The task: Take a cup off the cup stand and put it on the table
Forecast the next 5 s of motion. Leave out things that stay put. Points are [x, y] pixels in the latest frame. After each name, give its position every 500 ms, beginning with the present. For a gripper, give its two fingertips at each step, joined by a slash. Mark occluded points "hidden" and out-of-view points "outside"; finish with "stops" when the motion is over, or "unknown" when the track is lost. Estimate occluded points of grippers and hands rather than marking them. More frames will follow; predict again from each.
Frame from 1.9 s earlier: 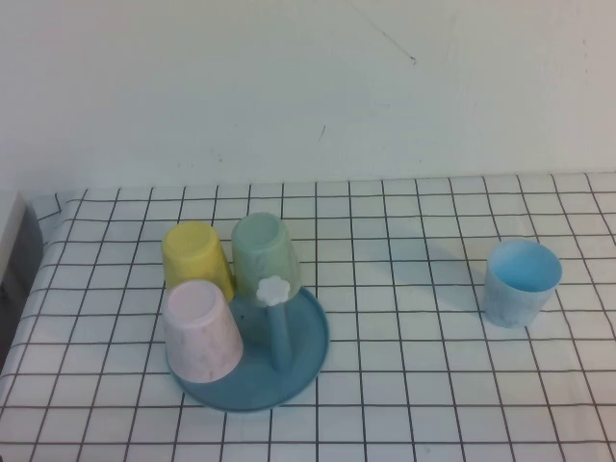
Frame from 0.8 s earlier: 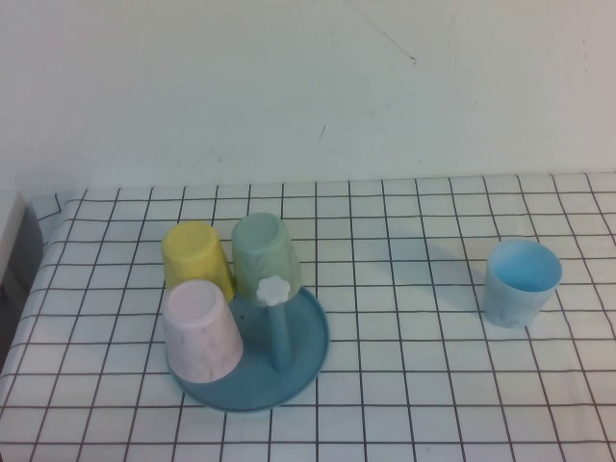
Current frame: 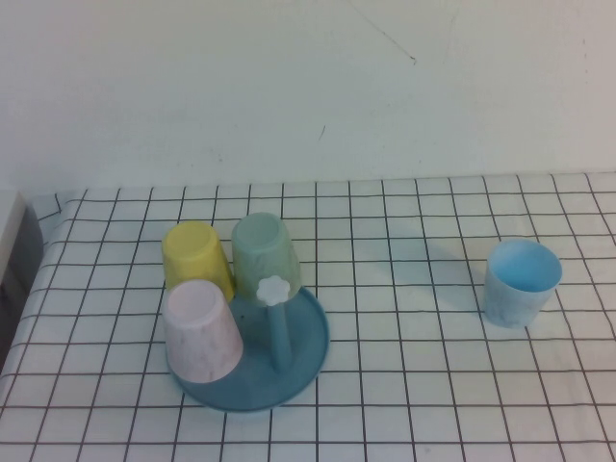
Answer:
pink cup: [202, 331] [202, 331] [202, 331] [202, 331] [202, 331] [202, 331] [211, 324] [305, 237] [489, 211] hidden hidden
robot's left gripper: outside outside outside [132, 284]/[132, 284] [174, 277]/[228, 305] [172, 297]/[231, 324] [188, 308]/[237, 326] [217, 209]/[271, 226] [505, 80]/[557, 69] outside outside

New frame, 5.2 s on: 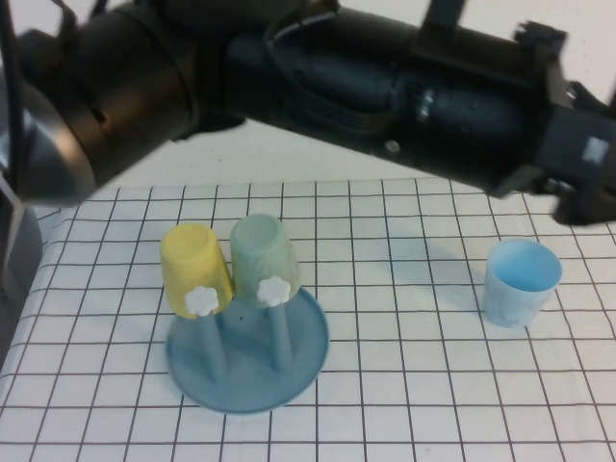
pink cup: hidden [608, 270] [536, 269] [440, 313] [437, 318] [433, 320] stops
robot's left gripper: outside [424, 235]/[425, 235] [378, 384]/[378, 384] [266, 445]/[267, 446] [220, 412]/[221, 413] [151, 354]/[151, 354] [45, 354]/[45, 354] [84, 409]/[84, 409] [87, 405]/[88, 405] [87, 405]/[88, 405] [43, 412]/[43, 412]
robot's right gripper: outside outside [487, 301]/[487, 299] [431, 333]/[432, 332] [419, 322]/[427, 308] [427, 234]/[429, 231] [546, 270]/[546, 269] outside outside stops

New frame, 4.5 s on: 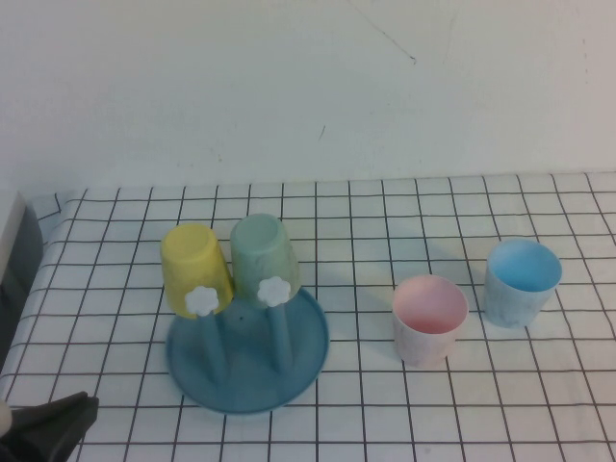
robot's left gripper: [87, 405]/[88, 405] [43, 412]/[43, 412] outside outside outside outside stops

